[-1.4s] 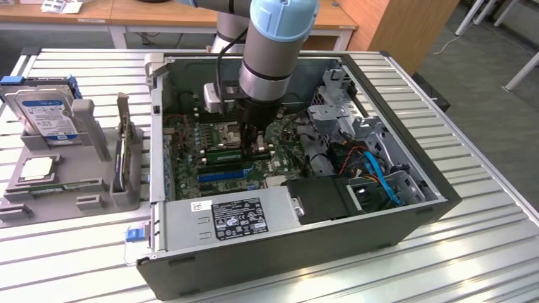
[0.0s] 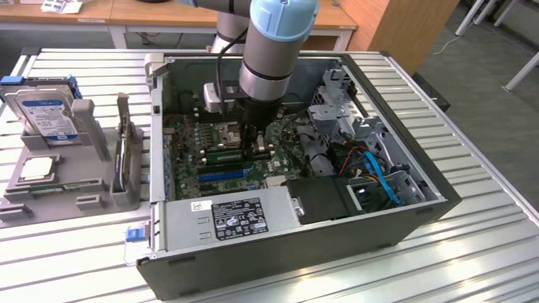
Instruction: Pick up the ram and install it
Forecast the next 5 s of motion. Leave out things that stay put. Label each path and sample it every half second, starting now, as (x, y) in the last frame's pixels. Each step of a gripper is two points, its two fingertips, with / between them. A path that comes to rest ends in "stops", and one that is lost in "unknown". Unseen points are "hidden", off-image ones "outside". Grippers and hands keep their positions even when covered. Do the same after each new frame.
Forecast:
black robot gripper: (247, 158)/(245, 149) (247, 157)/(245, 148) (247, 153)/(247, 144) (253, 151)/(252, 141) (259, 148)/(258, 139) (264, 142)/(262, 133) (269, 136)/(266, 127) stops

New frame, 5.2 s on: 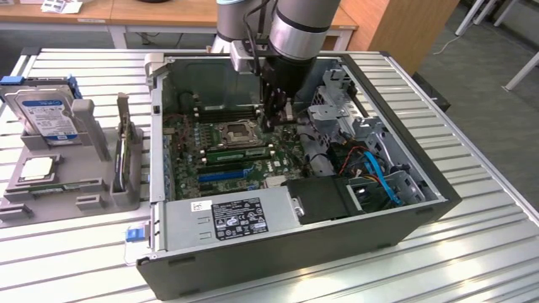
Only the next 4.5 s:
black robot gripper: (268, 132)/(267, 129) (270, 132)/(269, 128) (274, 132)/(273, 128) (275, 135)/(274, 131) (272, 138)/(271, 135) (268, 141)/(267, 138) (265, 144)/(264, 141) (266, 147)/(265, 144) stops

